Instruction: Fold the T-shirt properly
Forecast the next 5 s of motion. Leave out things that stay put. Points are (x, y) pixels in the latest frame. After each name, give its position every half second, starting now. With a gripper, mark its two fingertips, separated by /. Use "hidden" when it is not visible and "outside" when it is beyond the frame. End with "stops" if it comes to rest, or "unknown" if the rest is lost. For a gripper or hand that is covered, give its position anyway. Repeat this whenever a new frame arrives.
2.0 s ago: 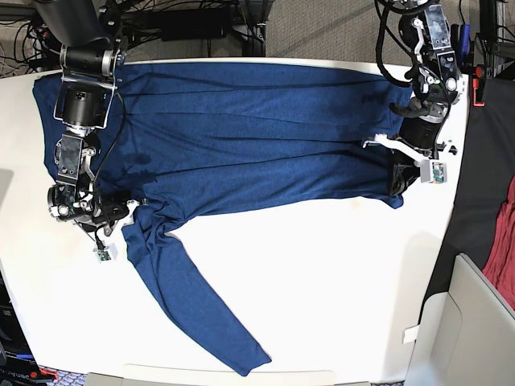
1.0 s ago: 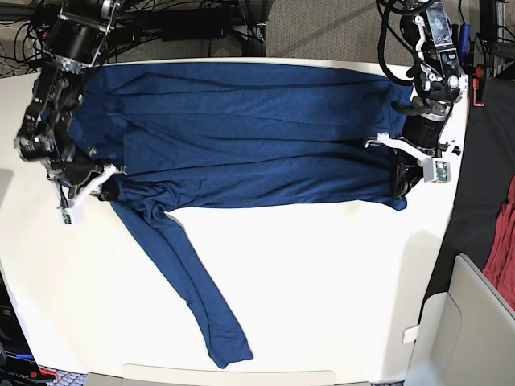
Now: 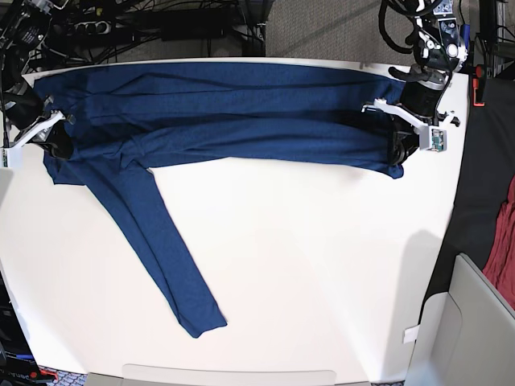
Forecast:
blue long-sleeved T-shirt: (208, 134) (207, 134) (205, 133) (205, 133) (205, 133) (205, 133) (205, 133) (205, 133) (207, 128) (209, 123) (209, 121)
robot's left gripper: (393, 160)/(392, 160) (385, 142)/(384, 142) (386, 142)/(384, 142) (391, 140)/(378, 139) (422, 141)/(402, 142) (436, 152)/(416, 154) (435, 152)/(415, 155) (435, 152)/(415, 155) (435, 151)/(416, 153) (433, 151)/(414, 153) (432, 143)/(412, 146)
robot's right gripper: (73, 149)/(71, 149) (74, 140)/(72, 140) (74, 133)/(64, 135) (60, 163)/(49, 162) (94, 207)/(82, 207) (134, 265)/(110, 266) (141, 240)/(119, 243) (147, 221)/(136, 225) (150, 223)/(147, 224) (205, 165)/(202, 167) (225, 127)/(222, 128)

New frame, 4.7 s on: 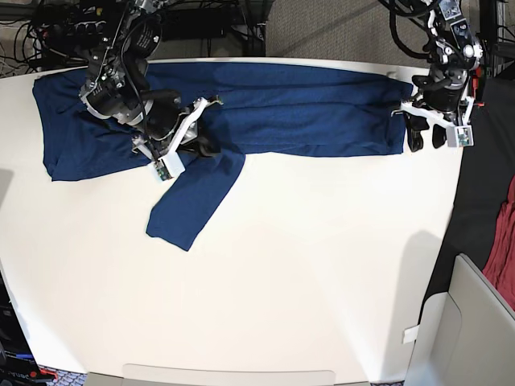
robot's left gripper: (432, 145)/(413, 148) (432, 144)/(412, 146) (429, 143)/(410, 146) (429, 143)/(410, 146) (424, 141)/(405, 144) (424, 142)/(405, 145) (424, 142)/(405, 145) (424, 142)/(405, 145) (442, 137)/(423, 141) (463, 129)/(445, 135) (459, 122)/(441, 128)
robot's right gripper: (217, 144)/(215, 146) (226, 116)/(223, 118) (230, 98)/(227, 100) (228, 102)/(211, 116) (149, 175)/(128, 182) (158, 207)/(139, 214) (192, 202)/(175, 210) (216, 191)/(214, 192) (337, 171)/(336, 173) (353, 126)/(353, 128) (371, 111)/(370, 113)

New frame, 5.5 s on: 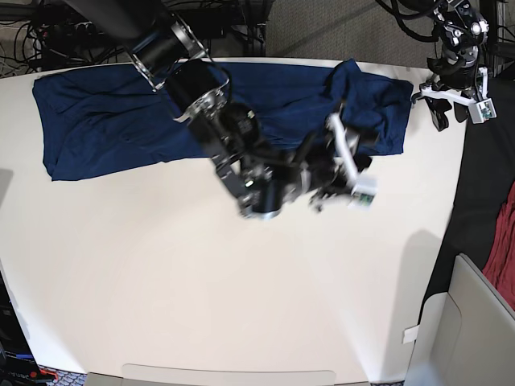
blue long-sleeved T-shirt: (209, 113) (209, 113) (209, 113) (209, 113) (209, 113) (209, 114) (209, 115) (209, 116) (207, 117) (200, 119) (190, 119)
robot's left gripper: (456, 121)/(438, 127) (436, 112)/(415, 112) (441, 122)/(420, 120) (436, 125)/(415, 119) (427, 127)/(408, 122) (422, 126)/(403, 121) (407, 114)/(390, 110) (385, 120)/(371, 117) (396, 140)/(393, 139) (369, 155)/(367, 154) (294, 134)/(292, 130)
robot's right gripper: (367, 134)/(362, 154) (208, 172)/(195, 189) (141, 135)/(126, 149) (142, 131)/(126, 144) (142, 130)/(126, 143) (145, 129)/(129, 143) (145, 129)/(129, 143) (143, 124)/(128, 138) (132, 127)/(116, 140) (95, 140)/(77, 148) (94, 137)/(77, 145)

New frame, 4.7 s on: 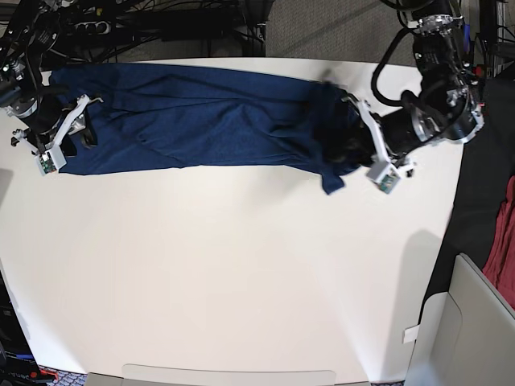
blue long-sleeved T-shirt: (197, 120) (186, 118) (180, 118) stops
robot's left gripper: (330, 153)/(328, 150) (268, 134)/(266, 130) (226, 131)/(224, 124) (260, 163)/(249, 138) (316, 133)/(302, 114) (276, 106)/(266, 88) (263, 117)/(255, 100) (241, 124)/(232, 106) (237, 116)/(227, 102) (209, 90)/(205, 83) (236, 81)/(234, 78)
robot's right gripper: (94, 137)/(77, 145) (95, 137)/(78, 145) (95, 134)/(78, 143) (96, 135)/(78, 143) (107, 151)/(89, 160) (110, 153)/(93, 162) (109, 153)/(92, 162) (107, 151)/(89, 160) (100, 148)/(82, 156) (100, 150)/(82, 158) (121, 168)/(104, 177)

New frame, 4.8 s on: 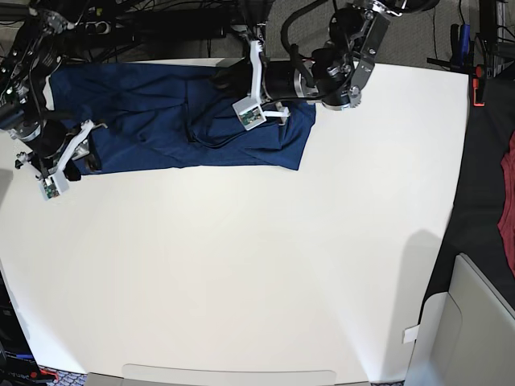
robot's left gripper: (218, 83)/(216, 79) (293, 128)/(290, 125) (290, 135)/(282, 128) (246, 159)/(238, 150) (306, 165)/(294, 153) (260, 161)/(249, 147) (290, 180)/(276, 171) (351, 169)/(336, 166) (363, 167)/(349, 166) (364, 167)/(350, 166) (364, 162)/(350, 160)
robot's right gripper: (100, 162)/(83, 169) (148, 167)/(132, 179) (144, 167)/(127, 179) (127, 162)/(109, 172) (117, 165)/(100, 174) (119, 154)/(102, 164) (151, 171)/(134, 183) (248, 176)/(234, 189) (270, 159)/(257, 170) (272, 152)/(260, 161) (282, 152)/(280, 154)

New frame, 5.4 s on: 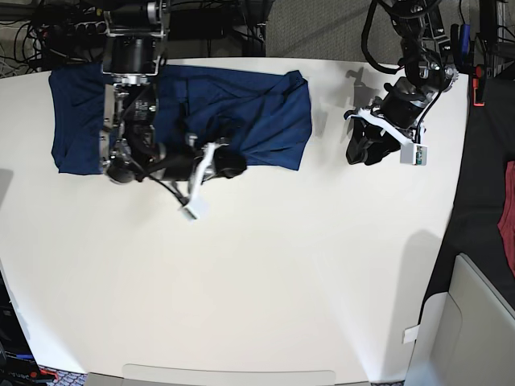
blue long-sleeved T-shirt: (178, 118) (175, 119) (175, 119) (175, 119) (175, 119) (175, 119) (175, 119) (176, 119) (178, 119) (184, 120) (192, 122)
robot's left gripper: (364, 161)/(350, 160) (363, 159)/(349, 158) (352, 159)/(338, 157) stops
robot's right gripper: (243, 161)/(241, 162) (216, 166)/(214, 167) (186, 149)/(176, 156) (88, 138)/(73, 147) (50, 112)/(30, 121) (62, 113)/(37, 119) (72, 115)/(49, 116) (84, 119)/(61, 117) (110, 128)/(87, 127) (107, 122)/(99, 121) (95, 135)/(92, 135)

